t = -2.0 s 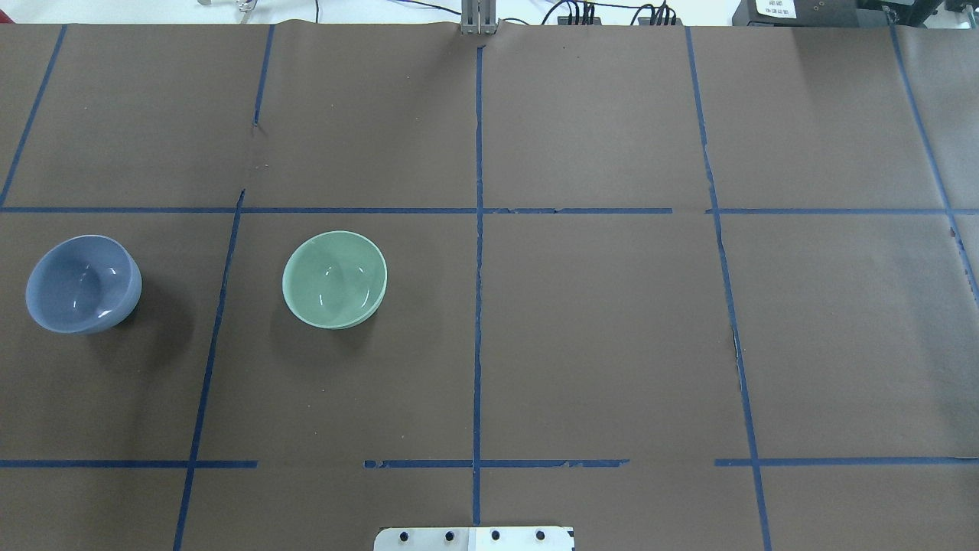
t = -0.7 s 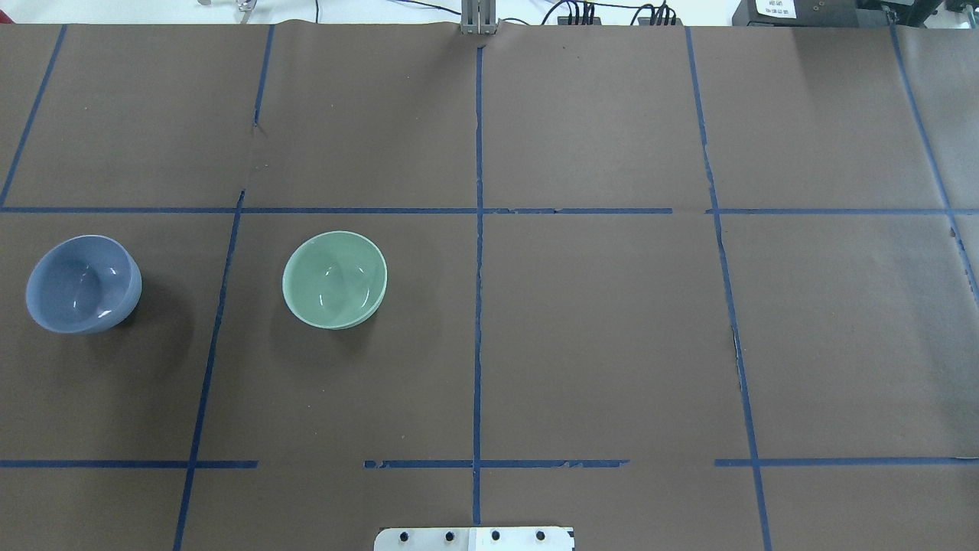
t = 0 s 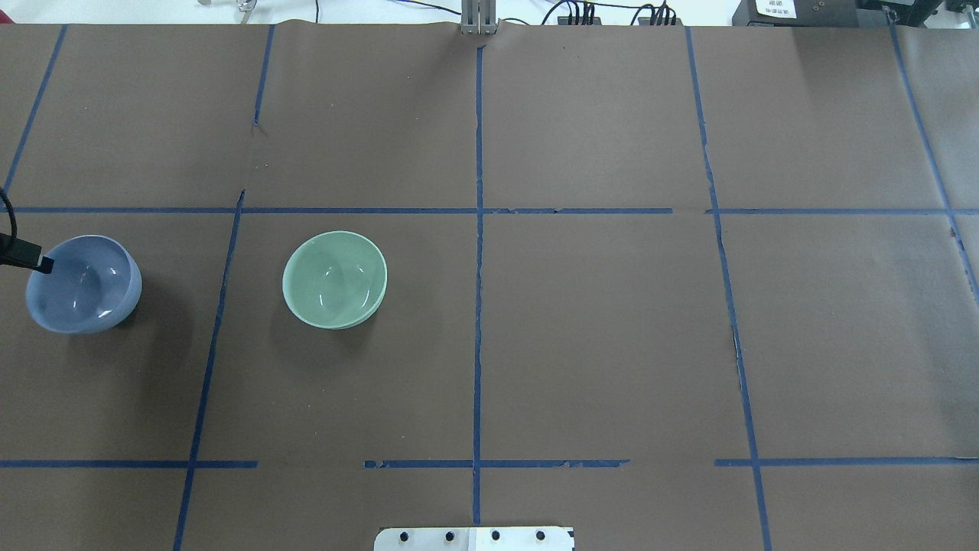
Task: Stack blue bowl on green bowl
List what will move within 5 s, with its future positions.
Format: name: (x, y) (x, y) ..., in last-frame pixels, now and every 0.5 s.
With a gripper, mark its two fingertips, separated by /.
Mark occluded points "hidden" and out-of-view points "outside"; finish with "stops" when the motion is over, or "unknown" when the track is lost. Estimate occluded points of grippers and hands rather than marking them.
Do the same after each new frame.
blue bowl: (84, 285) (84, 285) (76, 276) (66, 266) (56, 225) (144, 212) (241, 217) (300, 236) (314, 243) (323, 254) (331, 271)
robot's left gripper: outside/(48, 266) (22, 283)/(72, 285) (48, 286)/(61, 286) (50, 286)/(52, 286) outside (35, 185)/(38, 184) (202, 241)/(205, 240) (255, 252)/(257, 251) (273, 257)/(276, 256) (273, 261)/(275, 260) (267, 267)/(282, 262)

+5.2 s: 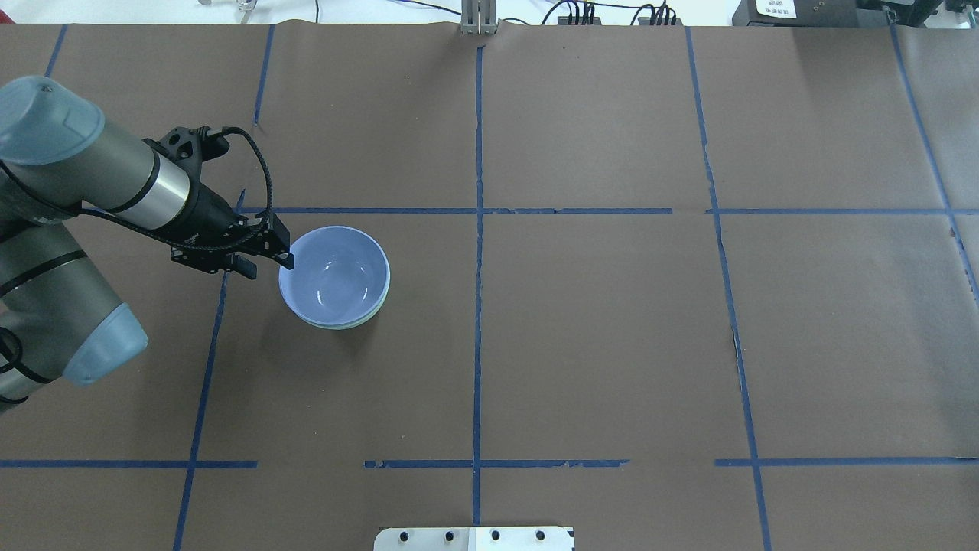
robot's left gripper: (258, 269)/(288, 260) (243, 263)/(297, 248) (171, 182)/(226, 177) (16, 148)/(75, 159) outside outside outside outside stops

